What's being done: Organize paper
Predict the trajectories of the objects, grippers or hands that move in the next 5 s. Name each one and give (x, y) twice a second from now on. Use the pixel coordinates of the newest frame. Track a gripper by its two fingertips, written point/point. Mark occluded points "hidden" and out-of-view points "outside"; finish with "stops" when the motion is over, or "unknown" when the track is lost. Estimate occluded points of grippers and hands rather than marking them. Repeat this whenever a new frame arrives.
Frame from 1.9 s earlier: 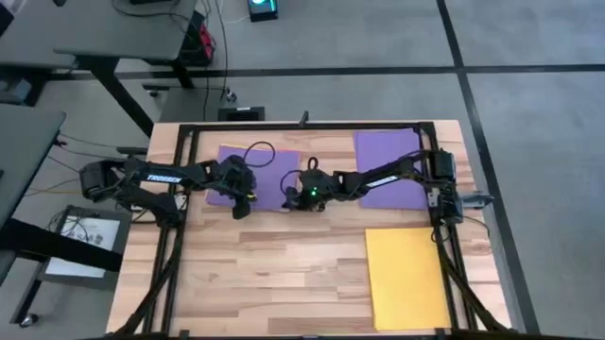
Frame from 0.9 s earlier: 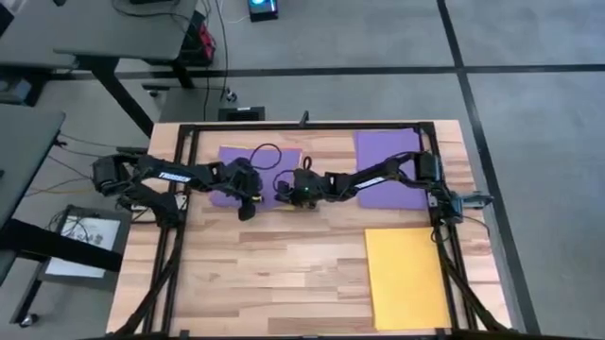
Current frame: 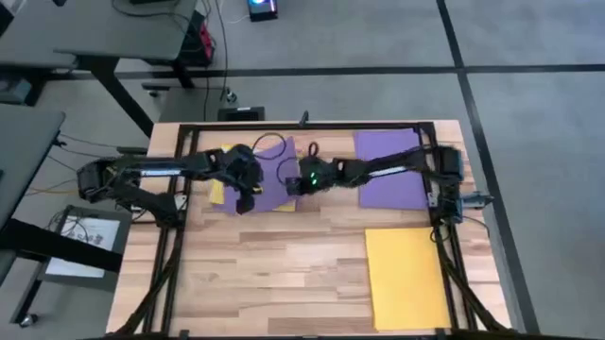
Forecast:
purple paper sheet: (261, 177) (341, 178) (379, 168) (383, 167) (386, 167) stops
left gripper: (260, 193)/(260, 190) (269, 178)/(269, 175) (270, 175)/(270, 172) (270, 174)/(270, 172) (270, 174)/(270, 171) (269, 174)/(269, 172) (268, 176)/(268, 173) (267, 177)/(267, 174) (262, 176)/(262, 173) (255, 189)/(255, 186) (255, 195)/(255, 192)
right gripper: (286, 189)/(286, 186) (372, 158)/(370, 156) (383, 144)/(381, 143) (384, 145)/(383, 143) (386, 146)/(384, 144) (388, 145)/(385, 142) (391, 143)/(385, 138) (394, 142)/(385, 133) (356, 130)/(351, 118) (300, 187)/(301, 175) (291, 200)/(292, 188)

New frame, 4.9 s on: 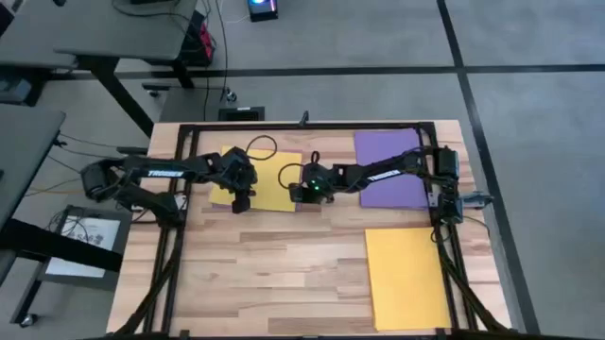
yellow paper sheet: (256, 178) (259, 177) (260, 177) (260, 177) (260, 176) (260, 176) (260, 176) (261, 177) (274, 173) (345, 222) (406, 280)
left gripper: (254, 195)/(254, 192) (258, 195)/(258, 193) (259, 195)/(259, 193) (259, 195)/(259, 193) (259, 195)/(259, 193) (259, 195)/(259, 193) (259, 195)/(259, 193) (260, 195)/(260, 193) (259, 188)/(259, 185) (257, 179)/(257, 176) (258, 180)/(258, 177)
right gripper: (290, 200)/(292, 188) (292, 199)/(293, 187) (288, 197)/(289, 185) (287, 193)/(288, 189) (288, 189)/(288, 186) (289, 188)/(289, 184) (286, 192)/(288, 182) (285, 189)/(286, 182) (300, 178)/(299, 175) (364, 214)/(363, 212) (419, 266)/(417, 265)

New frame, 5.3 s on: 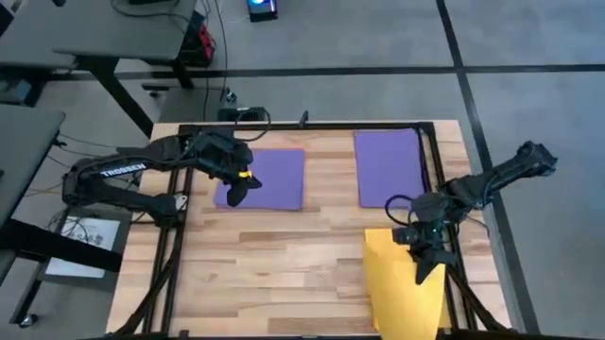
right gripper: (420, 282)/(418, 281) (424, 262)/(423, 261) (420, 254)/(418, 253) (421, 251)/(419, 250) (422, 251)/(420, 250) (424, 254)/(422, 253) (417, 253)/(415, 252) (413, 249)/(411, 248) (413, 246)/(411, 245) stops

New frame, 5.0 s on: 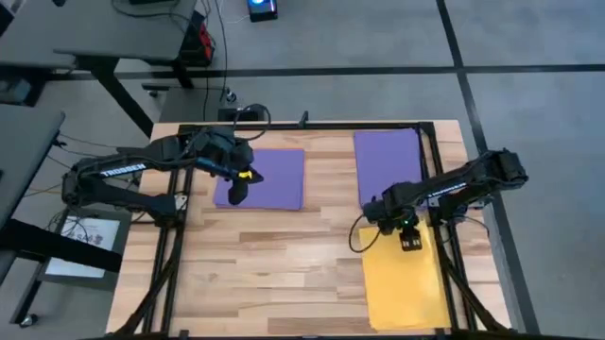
right gripper: (410, 244)/(408, 243) (414, 241)/(410, 238) (403, 244)/(395, 235) (362, 263)/(349, 250) (357, 280)/(347, 250) (365, 278)/(358, 246) (367, 274)/(362, 242) (358, 282)/(354, 250) (362, 297)/(359, 264) (367, 297)/(367, 264) (365, 292)/(368, 261)

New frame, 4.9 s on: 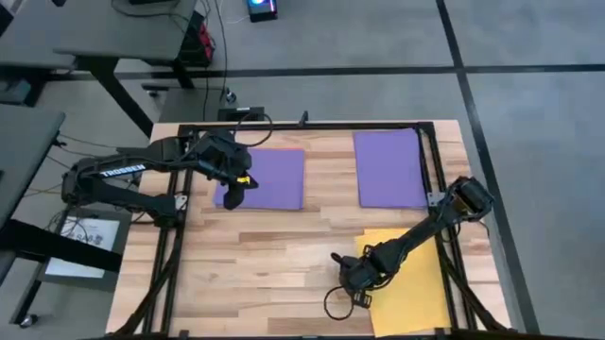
purple paper sheet: (260, 178) (260, 178) (260, 178) (260, 178) (260, 178) (260, 178) (260, 178) (260, 178) (261, 178) (257, 178) (320, 171)
left gripper: (258, 187)/(258, 184) (258, 187)/(258, 184) (258, 186)/(258, 183) (258, 186)/(258, 183) (259, 185)/(259, 182) (251, 185)/(251, 182) (251, 194)/(251, 191) (252, 198)/(252, 195) (254, 199)/(254, 196) (255, 197)/(255, 195) (265, 179)/(265, 176)
right gripper: (366, 296)/(370, 264) (362, 280)/(363, 247) (361, 271)/(360, 238) (366, 267)/(369, 235) (348, 259)/(353, 227) (296, 199)/(294, 187) (291, 197)/(291, 184) (287, 197)/(288, 185) (283, 196)/(284, 185) (280, 193)/(280, 190) (349, 169)/(348, 166)

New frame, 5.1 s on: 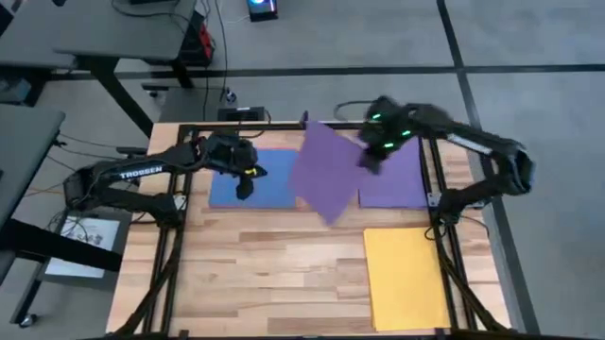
purple paper sheet: (333, 170) (351, 168) (370, 167) (389, 165) stops
left gripper: (267, 175)/(267, 172) (267, 174)/(267, 171) (267, 173)/(267, 171) (268, 173)/(268, 170) (265, 174)/(265, 172) (254, 183)/(254, 181) (249, 196)/(249, 193) (248, 201)/(248, 198) (251, 210)/(251, 207) stops
right gripper: (363, 164)/(361, 161) (372, 159)/(370, 156) (382, 153)/(379, 151) (391, 147)/(389, 145) (388, 149)/(378, 142) (316, 163)/(311, 150) (281, 203)/(279, 190) (284, 203)/(282, 191) (285, 206)/(284, 194) (285, 208)/(283, 197) (283, 208)/(281, 198)

